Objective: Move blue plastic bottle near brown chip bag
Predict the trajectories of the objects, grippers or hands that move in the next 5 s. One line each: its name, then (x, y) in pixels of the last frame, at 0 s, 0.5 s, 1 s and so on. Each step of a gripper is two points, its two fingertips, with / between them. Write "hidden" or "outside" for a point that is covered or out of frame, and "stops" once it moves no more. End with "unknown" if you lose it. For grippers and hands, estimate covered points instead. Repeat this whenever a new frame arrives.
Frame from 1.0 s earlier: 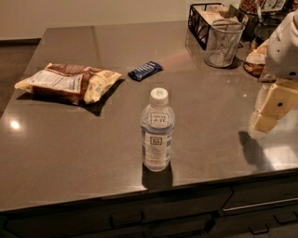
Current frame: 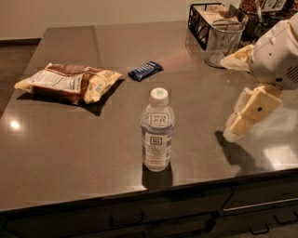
clear plastic water bottle with blue label: (158, 132) (158, 132) (158, 132) (158, 132) (158, 132) (157, 125) (157, 111) (148, 88) (136, 73) (126, 73) (115, 74)
robot gripper: (228, 138)/(222, 63) (203, 148)/(193, 67) (180, 157)/(166, 72) (165, 161)/(153, 82) (150, 156)/(145, 95) (146, 136)/(147, 106) (146, 118)/(148, 92) (136, 91)/(140, 70) (125, 74)/(130, 55) (113, 74)/(118, 56) (101, 74)/(106, 57)

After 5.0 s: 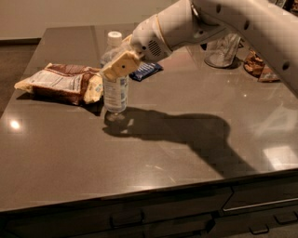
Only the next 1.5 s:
clear plastic water bottle with blue label: (115, 74) (112, 80) (112, 83) (112, 85)
robot gripper: (101, 74)/(106, 57) (99, 80)/(103, 63) (98, 88)/(101, 58) (98, 95)/(101, 52)

